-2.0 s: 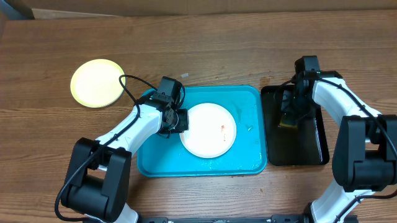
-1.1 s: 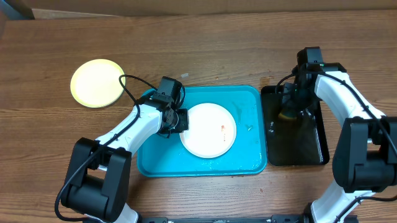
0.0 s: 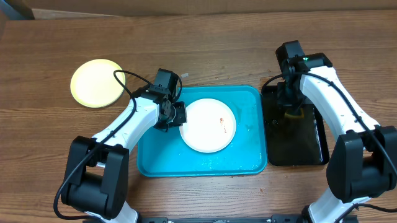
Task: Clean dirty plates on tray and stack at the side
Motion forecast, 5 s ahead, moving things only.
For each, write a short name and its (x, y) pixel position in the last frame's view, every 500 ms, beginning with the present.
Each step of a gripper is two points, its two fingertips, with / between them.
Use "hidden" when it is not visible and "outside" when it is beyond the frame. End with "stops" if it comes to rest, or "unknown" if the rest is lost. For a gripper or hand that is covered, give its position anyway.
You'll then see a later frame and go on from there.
white plate: (208, 125) (206, 121) (208, 121) (209, 121) (209, 122) (209, 122) (209, 122) (209, 122) (209, 122) (209, 122) (208, 112)
green and yellow sponge: (293, 108) (293, 108) (260, 101) (234, 106) (227, 116) (228, 118) (233, 107) (271, 108) (293, 115) stops
robot's right gripper: (296, 104)/(296, 104) (296, 104)/(296, 104) (265, 97)/(265, 97) (227, 103)/(227, 103) (230, 115)/(230, 115) (223, 120)/(223, 120) (206, 120)/(206, 120) (281, 101)/(281, 101) (285, 111)/(300, 115) (304, 81)/(331, 94) (316, 73)/(338, 91)

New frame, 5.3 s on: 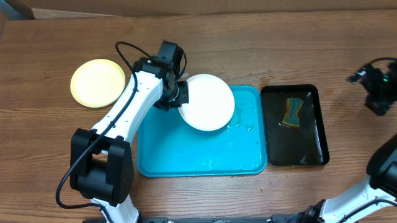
white plate: (207, 102) (239, 86) (284, 91) (299, 98) (289, 96) (229, 71) (119, 64) (90, 78) (97, 83) stops
robot's left gripper: (179, 104)/(179, 104) (205, 78)/(205, 78) (253, 85)/(253, 85) (284, 88)/(284, 88) (270, 90)/(270, 90) (198, 65)/(198, 65) (84, 84)/(84, 84) (66, 91)/(66, 90) (74, 94)/(86, 80) (122, 74)/(146, 61) (135, 72)/(161, 62)
robot's right gripper: (346, 79)/(363, 103) (363, 84)/(378, 109) stops

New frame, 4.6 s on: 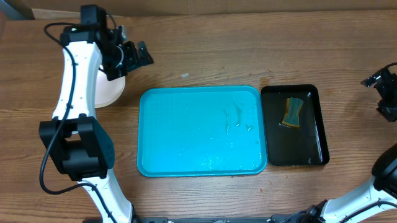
robot's left gripper: (128, 73)/(152, 61) (135, 72)/(161, 62) (135, 72)/(160, 62) (135, 72)/(160, 62) (135, 72)/(160, 62) (135, 72)/(160, 62) (135, 72)/(160, 62) (135, 72)/(160, 62) (135, 72)/(160, 62) (135, 72)/(160, 62) (105, 48)/(143, 43)
robot's right gripper: (363, 83)/(378, 108) (363, 83)/(378, 108) (357, 67)/(376, 91) (298, 71)/(334, 68) (354, 129)/outside (311, 122)/(357, 112) (291, 124)/(327, 115) (285, 128)/(318, 123) stops

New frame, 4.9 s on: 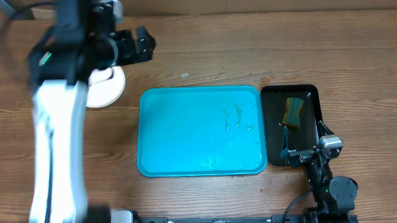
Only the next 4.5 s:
robot's left gripper: (118, 48)/(151, 42) (77, 123)/(122, 120) (82, 131)/(124, 132) (97, 121)/(131, 121) (113, 132)/(141, 127) (112, 131)/(144, 130) stops

